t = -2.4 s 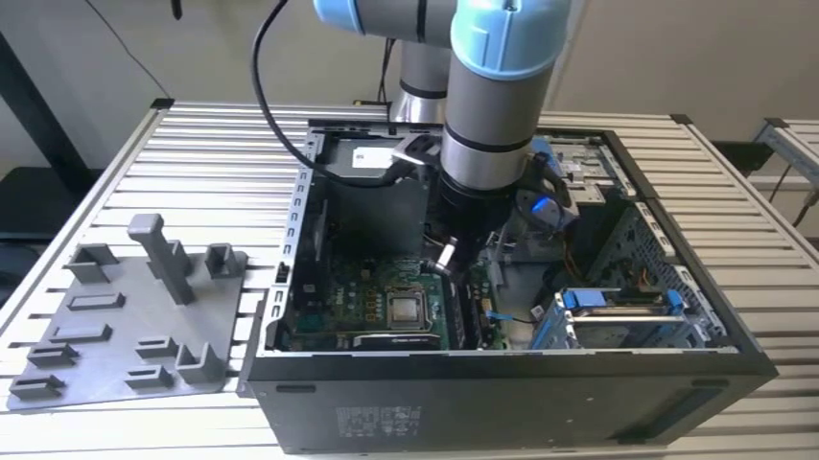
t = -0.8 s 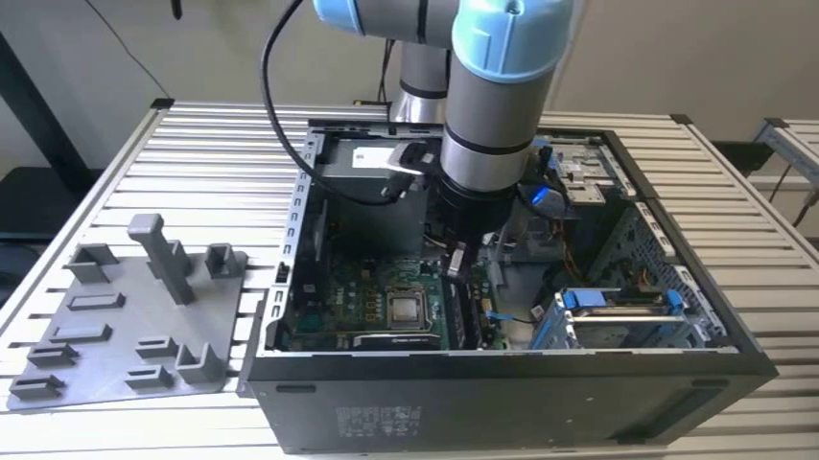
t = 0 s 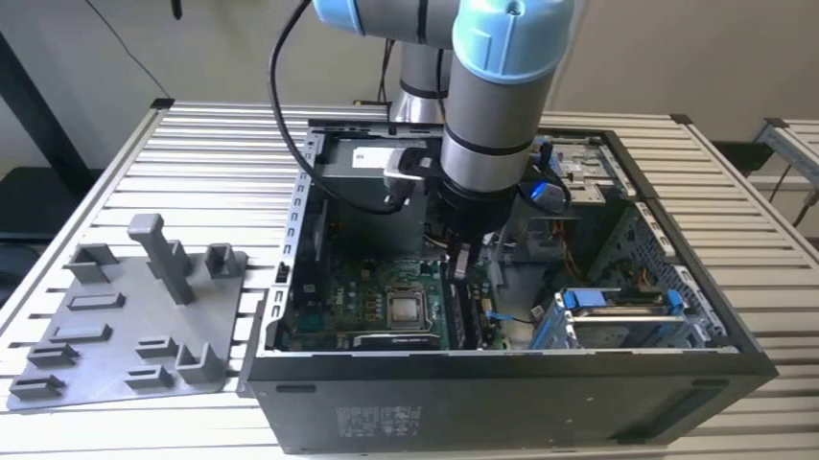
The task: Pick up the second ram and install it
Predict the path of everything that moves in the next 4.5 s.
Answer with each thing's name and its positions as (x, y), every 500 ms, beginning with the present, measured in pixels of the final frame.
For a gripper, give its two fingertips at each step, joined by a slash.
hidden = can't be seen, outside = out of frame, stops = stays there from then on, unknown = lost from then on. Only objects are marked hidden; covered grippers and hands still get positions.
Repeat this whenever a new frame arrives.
gripper: (460, 279)/(460, 280) (460, 280)/(460, 280) (461, 283)/(461, 284) (461, 286)/(461, 286) (461, 288)/(461, 288) (460, 292)/(460, 293) (459, 292)/(459, 292) (461, 282)/(461, 282) (464, 270)/(464, 270) (467, 259)/(467, 260)

